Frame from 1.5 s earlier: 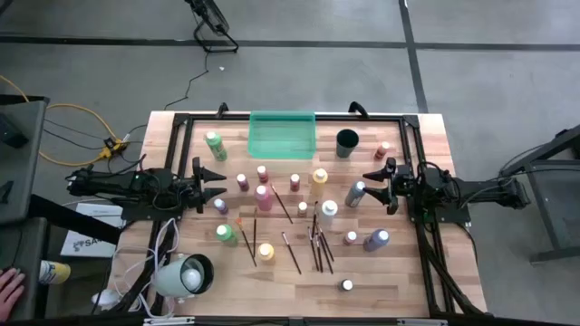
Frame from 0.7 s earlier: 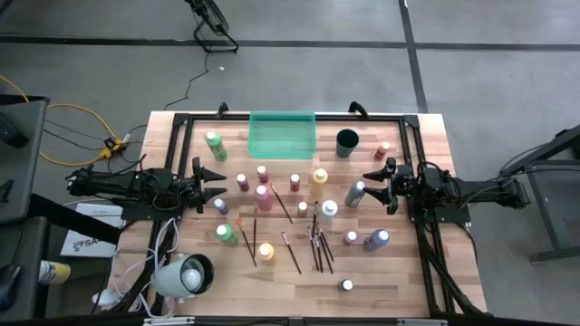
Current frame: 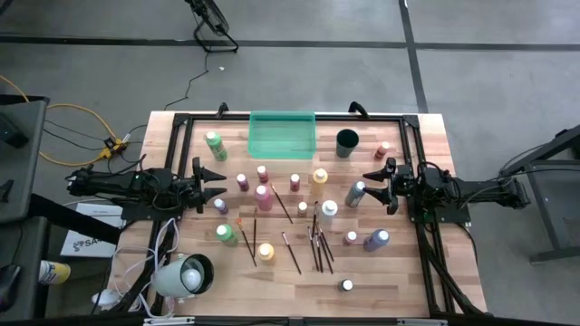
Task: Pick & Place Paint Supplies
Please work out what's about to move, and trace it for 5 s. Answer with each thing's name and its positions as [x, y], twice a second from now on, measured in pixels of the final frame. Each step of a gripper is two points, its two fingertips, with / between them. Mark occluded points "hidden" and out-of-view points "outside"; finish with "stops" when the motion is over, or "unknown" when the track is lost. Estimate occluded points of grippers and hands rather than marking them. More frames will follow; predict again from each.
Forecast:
small blue paint bottle: [221, 206] [221, 206] [221, 206] [221, 206] [221, 206] [221, 206] [221, 206] [221, 206] hidden hidden [227, 181]
robot's left gripper: [226, 179]/[226, 189] [226, 180]/[226, 191] [226, 179]/[226, 189] [226, 177]/[227, 189] [222, 166]/[225, 179] [218, 168]/[222, 181] [214, 196]/[218, 206] [215, 199]/[220, 209] [217, 197]/[222, 207] [218, 200]/[220, 207] [221, 177]/[223, 184]

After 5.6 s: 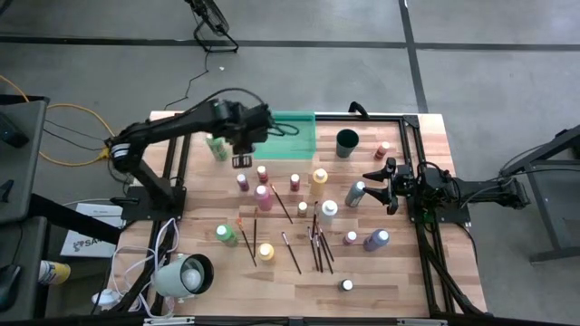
robot's left gripper: [248, 137]/[248, 144] [255, 118]/[255, 124] [257, 117]/[258, 123] [256, 116]/[258, 121] [255, 114]/[257, 124] [255, 105]/[258, 116] [251, 131]/[248, 143] [243, 166]/[235, 176] [244, 168]/[237, 182] [244, 170]/[239, 183] [246, 176]/[242, 187]

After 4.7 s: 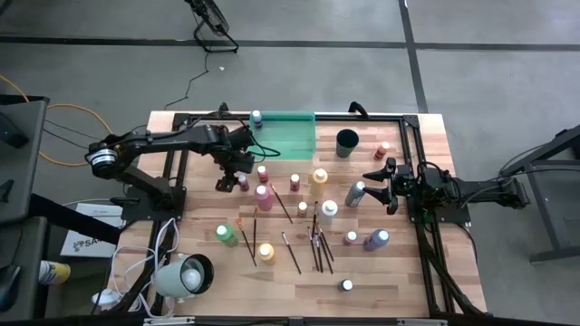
small purple paint bottle: [243, 182] [243, 182] [242, 183] [242, 183] [243, 178] [244, 166] [246, 154] [250, 142] [256, 133] stops
robot's left gripper: [244, 173]/[240, 185] [246, 171]/[242, 183] [242, 172]/[239, 184] [243, 171]/[240, 183] [242, 172]/[240, 184] [242, 175]/[240, 181] [245, 158]/[244, 165] [248, 131]/[249, 137] [253, 124]/[254, 130] stops

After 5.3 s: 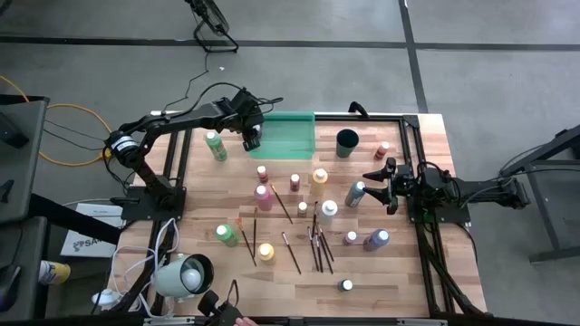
small red paint bottle: [263, 174] [263, 174] [263, 174] [263, 174] [263, 174] [263, 174] [263, 174] [263, 174] [263, 174] [262, 167] [260, 159]
robot's left gripper: [254, 124]/[257, 130] [254, 125]/[256, 131] [253, 122]/[256, 132] [253, 117]/[256, 129] [261, 144]/[257, 157] [262, 161]/[257, 173] [264, 165]/[259, 176] [265, 163]/[261, 175] [264, 167]/[262, 174] [263, 165]/[261, 171] [257, 142]/[257, 149]

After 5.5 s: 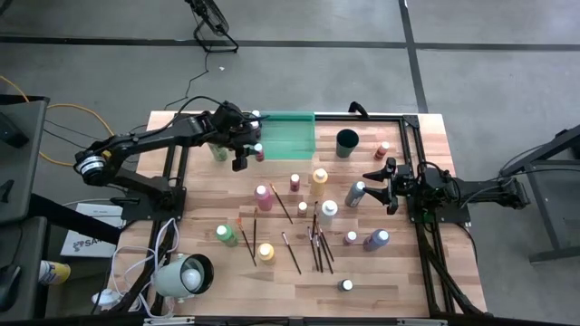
small red paint bottle: [259, 152] [258, 139] [258, 137] [257, 137] [256, 138] [255, 138] [254, 138] [254, 139] hidden hidden hidden
robot's left gripper: [259, 145]/[259, 151] [259, 131]/[260, 137] [256, 131]/[258, 136] [253, 129]/[256, 134] [254, 131]/[257, 137] [253, 130]/[256, 137] [248, 126]/[252, 137] [255, 118]/[258, 135] [273, 137]/[271, 152] [282, 143]/[278, 158] [296, 166]/[288, 178]

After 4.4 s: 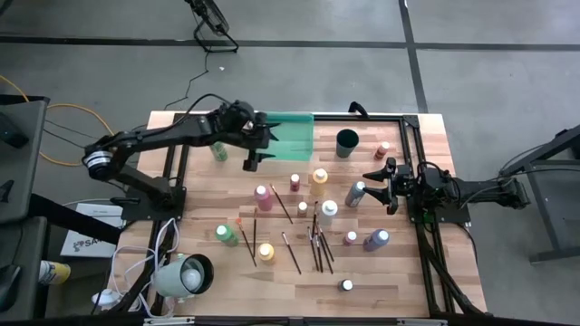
small maroon paint bottle: [295, 182] [295, 182] [295, 182] [295, 182] [295, 182] [292, 177] [274, 152] [262, 144] [256, 144] stops
robot's left gripper: [279, 140]/[276, 155] [295, 161]/[288, 174] [298, 171]/[291, 183] [301, 174]/[293, 185] [300, 175]/[294, 184] [296, 172]/[292, 178] [276, 143]/[274, 150] [261, 135]/[262, 142] [255, 138]/[256, 144] [253, 138]/[255, 144] [251, 135]/[253, 147]

